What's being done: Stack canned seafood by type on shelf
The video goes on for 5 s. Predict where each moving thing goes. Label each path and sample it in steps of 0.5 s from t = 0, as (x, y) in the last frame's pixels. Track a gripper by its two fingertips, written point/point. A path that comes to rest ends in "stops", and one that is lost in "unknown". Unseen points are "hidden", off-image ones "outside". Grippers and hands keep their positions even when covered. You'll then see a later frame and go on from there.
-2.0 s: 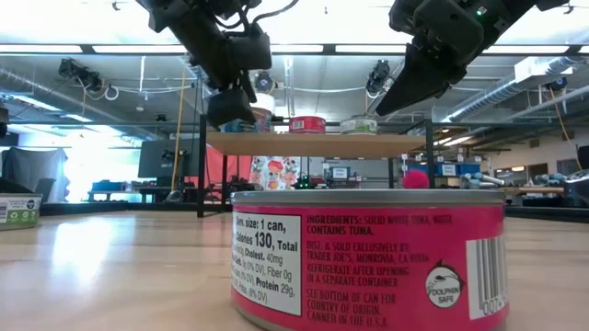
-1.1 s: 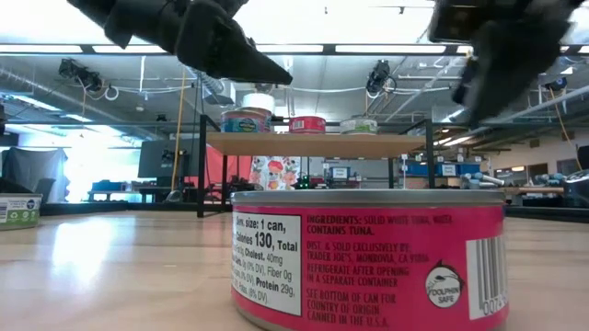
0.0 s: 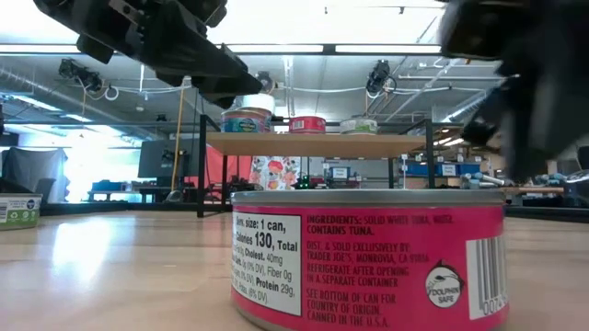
pink tuna can: (368, 267) (360, 267) (326, 270) (326, 270) (326, 270) (325, 266) (324, 263) (347, 257) (498, 222) (443, 208) (382, 200)
robot's left gripper: (259, 87)/(239, 71) (261, 87)/(245, 72) (249, 86)/(227, 70) (250, 86)/(229, 70) (249, 86)/(228, 71) (249, 86)/(228, 71) (249, 86)/(228, 71) (248, 89)/(227, 73) (248, 89)/(227, 73) (248, 90)/(226, 74) (245, 94)/(224, 79)
robot's right gripper: (539, 156)/(510, 179) (435, 188)/(432, 219) (414, 195)/(421, 221) (387, 168)/(398, 206) (389, 181)/(398, 214) (384, 180)/(393, 213) (380, 197)/(391, 230) (386, 206)/(390, 222) (478, 184)/(478, 185) (464, 179)/(464, 179) (396, 176)/(396, 176)

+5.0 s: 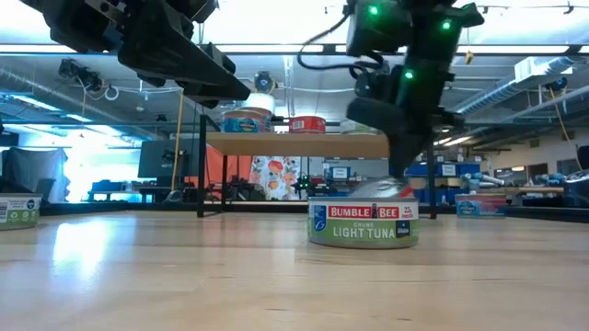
pink tuna can: (382, 200) hidden hidden hidden hidden hidden (335, 188) (338, 184) (350, 185) stops
robot's left gripper: (245, 94)/(224, 79) (238, 103)/(217, 99) (249, 160)/(232, 170) (259, 141)/(255, 141) (246, 124)/(246, 123) stops
robot's right gripper: (396, 176)/(396, 176) (366, 170)/(366, 170) (354, 169)/(356, 169) (348, 182)/(347, 180) (340, 206)/(340, 204) (330, 171)/(330, 171) (324, 152)/(324, 152) (328, 140)/(328, 140) (337, 141)/(337, 142) (335, 144)/(336, 146) (325, 141)/(332, 160)

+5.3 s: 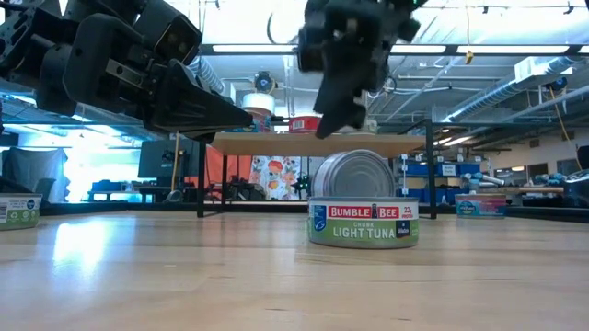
pink tuna can: (354, 188) (356, 188) (351, 188) (344, 188) (336, 188) (309, 133) (307, 129) stops
robot's left gripper: (248, 120)/(248, 120) (248, 120)/(247, 120) (248, 120)/(248, 120) (248, 120)/(248, 119) (248, 119)/(248, 118) (249, 117)/(248, 117) (249, 118)/(248, 117) (249, 117)/(248, 117) (248, 118)/(248, 117) (246, 125)/(246, 125) (165, 132)/(164, 131)
robot's right gripper: (317, 109)/(318, 135) (359, 138)/(344, 144) (356, 143)/(341, 148) (351, 142)/(336, 147) (345, 170)/(333, 172) (313, 117)/(308, 116) (297, 94)/(296, 85) (306, 118)/(305, 108) (305, 123)/(305, 109) (309, 101)/(309, 92) (343, 103)/(343, 103)

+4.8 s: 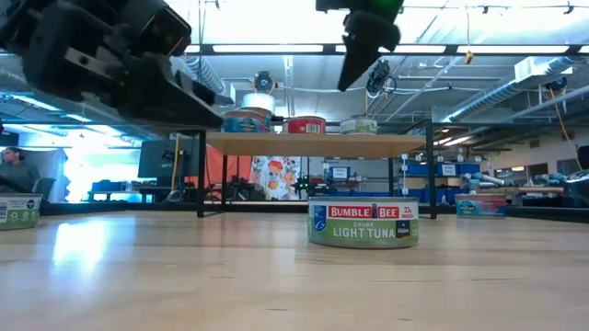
green tuna can: (6, 211) (6, 211) (6, 211) (7, 212) (10, 213) (15, 213) (16, 213) (14, 213) (16, 213) (30, 213) (74, 214)
robot's left gripper: (219, 122)/(219, 122) (45, 126)/(44, 126) outside outside outside (19, 162)/(19, 162) (3, 189)/outside (8, 198)/outside (9, 192)/outside (1, 207)/outside (61, 194)/(61, 194)
robot's right gripper: (341, 90)/(341, 89) (336, 124)/(335, 124) (340, 123)/(340, 123) (340, 120)/(340, 120) (339, 119)/(339, 119) (338, 106)/(338, 106) (344, 101)/(343, 101) stops

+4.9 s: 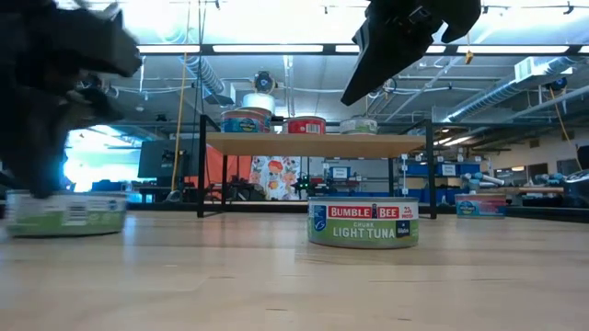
green tuna can: (66, 214) (105, 215) (105, 215) (105, 215) (104, 215) (121, 214) (150, 197) (189, 190) (215, 190) (220, 191) (222, 188)
robot's left gripper: (41, 198)/(41, 198) (106, 180)/(106, 180) (119, 174)/(118, 174) (122, 196)/(116, 193) (116, 199)/(115, 199) (134, 198)/(134, 198) (144, 209)/(144, 209) (164, 205)/(164, 205) (194, 193)/(194, 193) (206, 185)/(206, 185) (223, 170)/(223, 170)
robot's right gripper: (346, 103)/(346, 103) (344, 86)/(343, 87) (321, 93)/(321, 93) (319, 90)/(318, 91) (319, 90)/(318, 91) (319, 90)/(319, 91) (312, 81)/(312, 82) (286, 58)/(287, 66) (283, 93)/(281, 95) (272, 94)/(268, 94) (266, 127)/(260, 125)

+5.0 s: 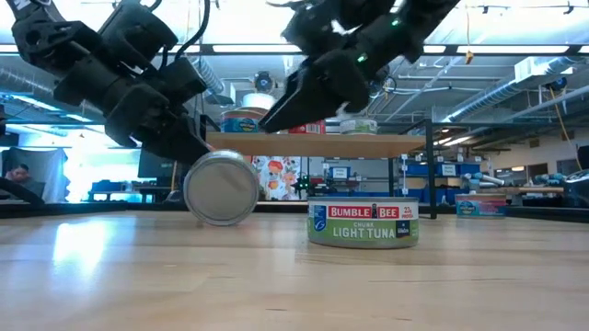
green tuna can: (222, 188) (208, 214) (208, 214) (205, 200) (209, 192) (220, 191) (224, 192) (222, 191) (216, 190) (215, 191) (207, 187)
robot's left gripper: (223, 170)/(223, 170) (211, 183)/(211, 183) (194, 196)/(194, 196) (196, 201)/(196, 201) (185, 209)/(185, 209) (191, 210)/(191, 210) (196, 204)/(196, 204) (182, 206)/(183, 209) (164, 213)/(166, 217) (167, 211)/(169, 214) (166, 209)/(167, 212)
robot's right gripper: (266, 127)/(260, 125) (236, 147)/(237, 149) (205, 199)/(205, 196) (196, 183)/(197, 182) (186, 156)/(188, 156) (193, 140)/(197, 140) (236, 148)/(251, 149) (208, 115)/(246, 133) (198, 143)/(238, 162) (205, 163)/(236, 173) (208, 164)/(224, 168)

